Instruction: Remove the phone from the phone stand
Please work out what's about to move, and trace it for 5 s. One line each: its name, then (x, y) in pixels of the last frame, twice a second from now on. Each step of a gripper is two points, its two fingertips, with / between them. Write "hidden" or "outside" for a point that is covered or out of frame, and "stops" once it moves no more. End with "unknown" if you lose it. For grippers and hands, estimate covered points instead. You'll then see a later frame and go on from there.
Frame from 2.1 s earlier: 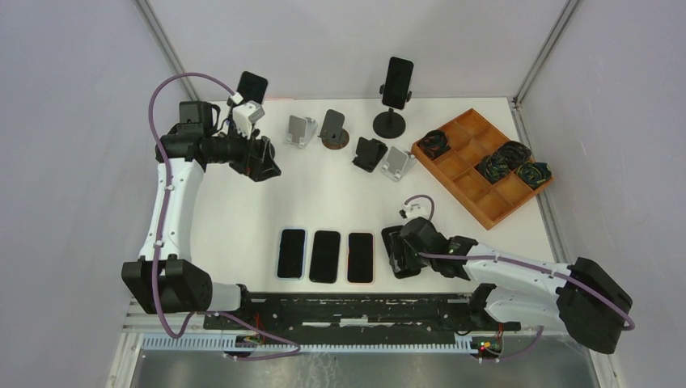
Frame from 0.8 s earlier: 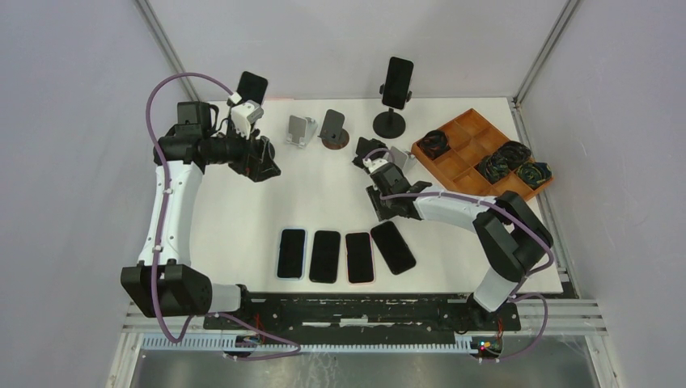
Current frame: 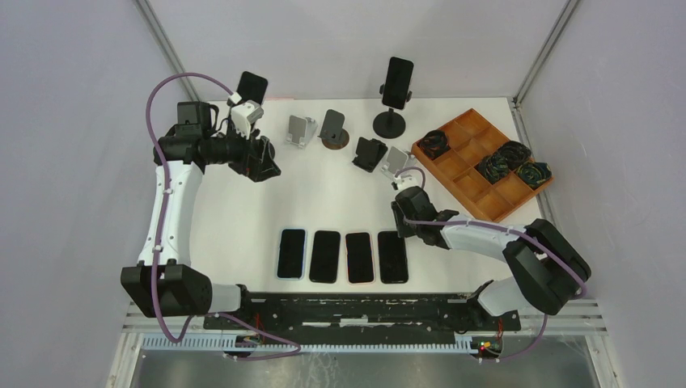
phone with pale blue edge: (248, 101) (248, 101) (248, 101) (252, 101) (266, 109) (284, 130) (295, 148) (295, 150) (295, 147) (298, 133) (299, 137)
black round-base phone stand: (254, 135) (254, 135) (254, 135) (255, 135) (264, 145) (282, 169) (289, 180) (289, 181) (291, 180) (299, 172) (294, 177)
robot's left gripper: (260, 157)/(280, 170) (232, 146)/(256, 154) (224, 125)/(247, 127) (237, 117)/(246, 118) (253, 123)/(254, 123) (270, 144)/(271, 144) (279, 164)/(280, 165) (280, 167)/(280, 168) (268, 154)/(282, 167) (270, 171)/(284, 185) (271, 156)/(285, 175)
robot's right gripper: (398, 226)/(405, 224) (381, 203)/(404, 196) (366, 202)/(391, 190) (362, 211)/(384, 198) (356, 209)/(375, 196) (325, 177)/(339, 168) (306, 146)/(315, 142) (296, 146)/(299, 144) (293, 138)/(294, 138) (302, 119)/(304, 119) (302, 132)/(302, 133)

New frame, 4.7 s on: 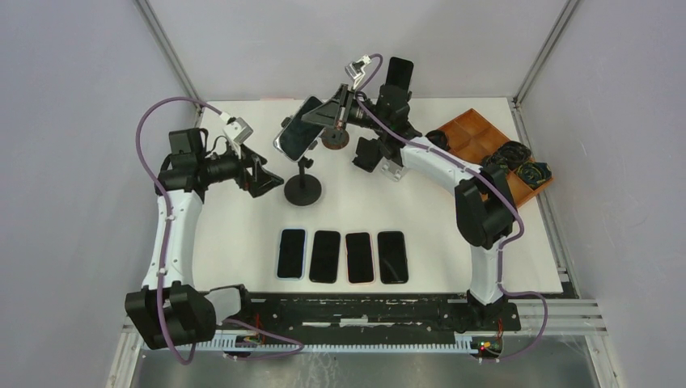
phone with pale blue edge: (301, 129) (297, 146) (290, 152) (290, 158) (296, 158) (319, 138) (308, 138) (297, 141) (297, 139) (299, 129) (297, 132)
black round-base phone stand: (302, 167) (286, 186) (280, 193) (281, 200) (287, 202) (302, 185) (302, 180) (300, 179) (298, 178) stops
robot's left gripper: (268, 161)/(283, 179) (279, 161)/(290, 182) (289, 171)/(293, 186) (288, 170)/(291, 184) (290, 179)/(291, 189) (292, 191)/(292, 196) (280, 170)/(283, 194) (262, 148)/(276, 164) (283, 161)/(297, 181) (286, 151)/(300, 169) (285, 159)/(300, 174)
robot's right gripper: (302, 118)/(302, 119) (299, 132)/(298, 132) (289, 139)/(288, 139) (290, 144)/(289, 145) (294, 145)/(294, 145) (313, 131)/(312, 132) (307, 119)/(306, 119) (294, 125)/(294, 125) (293, 121)/(293, 121) (294, 111)/(294, 111) (293, 113)/(292, 114)

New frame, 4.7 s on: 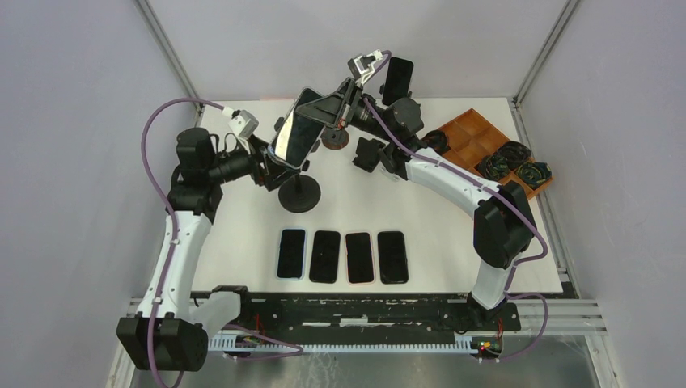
phone with pale blue edge: (299, 129) (295, 135) (292, 139) (309, 138) (322, 140) (327, 142) (331, 141) (338, 138) (335, 135) (325, 130) (312, 132)
black round-base phone stand: (298, 168) (296, 177) (296, 185) (295, 196) (292, 202) (290, 203) (289, 200) (289, 196) (294, 193) (307, 185) (314, 182)
robot's left gripper: (286, 151)/(300, 167) (286, 163)/(301, 175) (302, 169)/(306, 173) (303, 180)/(305, 184) (302, 184)/(304, 189) (301, 188)/(303, 193) (300, 185)/(303, 191) (299, 184)/(302, 190) (299, 184)/(301, 190) (299, 177)/(310, 196) (299, 154)/(310, 178)
robot's right gripper: (295, 109)/(294, 110) (286, 122)/(286, 123) (289, 118)/(288, 119) (303, 119)/(302, 120) (322, 118)/(321, 119) (326, 123)/(325, 123) (334, 119)/(333, 120) (338, 117)/(337, 118) (342, 115)/(340, 116) (317, 83)/(315, 83) (300, 96)/(298, 96)

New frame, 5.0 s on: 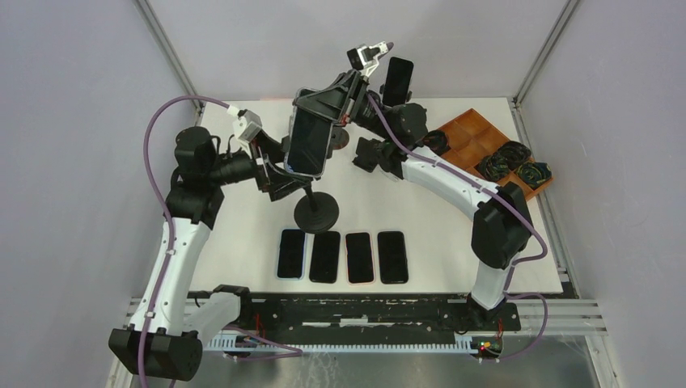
phone with pale blue edge: (310, 134) (306, 143) (304, 148) (305, 156) (307, 164) (327, 134) (357, 101) (379, 133) (409, 197) (427, 240) (427, 251)
black round-base phone stand: (313, 183) (310, 200) (308, 210) (304, 215) (295, 215) (285, 224) (281, 226) (278, 175) (268, 138) (267, 118) (262, 115)
robot's left gripper: (300, 155)/(310, 179) (305, 164)/(309, 178) (308, 174)/(310, 181) (307, 184)/(309, 191) (305, 189)/(306, 198) (304, 201)/(304, 211) (301, 212)/(302, 222) (292, 142)/(298, 149) (266, 110)/(273, 112) (267, 88)/(275, 89) (258, 84)/(266, 86)
robot's right gripper: (297, 98)/(295, 99) (283, 114)/(282, 115) (300, 145)/(295, 147) (295, 152)/(293, 153) (292, 157)/(291, 157) (304, 136)/(303, 136) (340, 84)/(339, 83) (370, 126)/(371, 126) (401, 194)/(404, 194) (421, 242)/(424, 242) (416, 249)/(419, 249)

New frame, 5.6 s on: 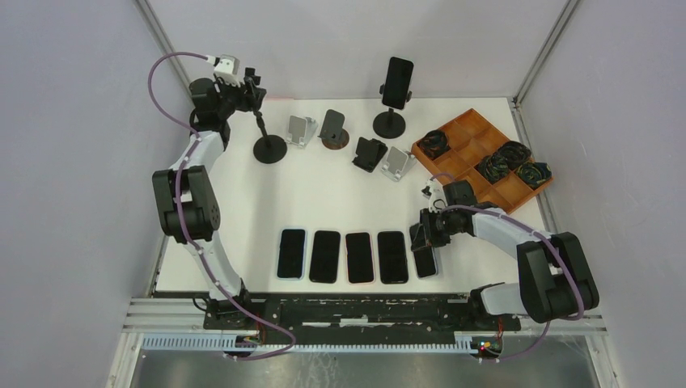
robot's left gripper: (249, 86)/(266, 89) (259, 83)/(266, 86) (259, 76)/(270, 81) (240, 76)/(266, 84) (240, 93)/(266, 100) (248, 113)/(271, 118) (244, 119)/(268, 124) (241, 114)/(265, 119) (241, 120)/(266, 127) (249, 129)/(270, 138) (251, 136)/(272, 145)
robot's right gripper: (412, 248)/(414, 248) (413, 248)/(415, 248) (411, 249)/(416, 249) (412, 246)/(422, 246) (415, 246)/(424, 247) (418, 240)/(438, 244) (426, 210)/(455, 213) (411, 102)/(439, 102) (391, 88)/(412, 81) (385, 86)/(399, 81) (392, 76)/(394, 75)

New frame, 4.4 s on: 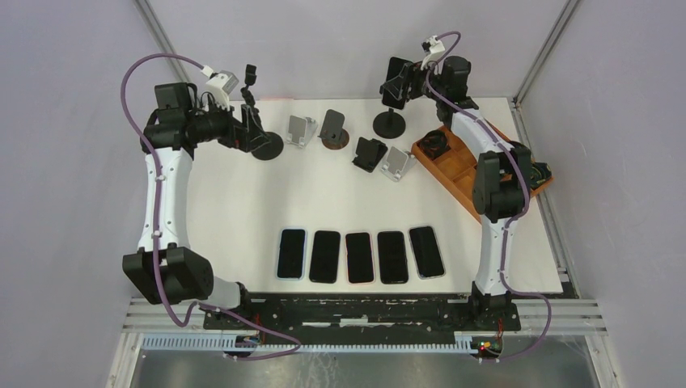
black phone: (398, 83) (399, 78) (402, 70) (401, 59) (370, 93) (335, 142) (326, 162) (328, 165) (327, 152) stops
black round-base phone stand: (391, 110) (396, 107) (401, 101) (396, 90) (365, 124) (335, 172) (327, 186) (328, 188) (317, 183) (301, 189) (297, 190)
robot's left gripper: (248, 128)/(270, 137) (251, 135)/(271, 144) (252, 137)/(272, 147) (254, 138)/(274, 148) (255, 136)/(274, 148) (255, 137)/(273, 149) (262, 153)/(279, 165) (285, 173)/(296, 188) (299, 173)/(307, 190) (308, 166)/(314, 186) (312, 173)/(313, 176)
robot's right gripper: (385, 85)/(401, 79) (391, 77)/(393, 76) (397, 70)/(399, 69) (402, 42)/(405, 41) (356, 88)/(358, 86) (319, 151)/(320, 149) (314, 160)/(320, 152) (318, 155)/(320, 151) (320, 142)/(321, 141) (318, 135)/(317, 135) (319, 135)/(318, 134)

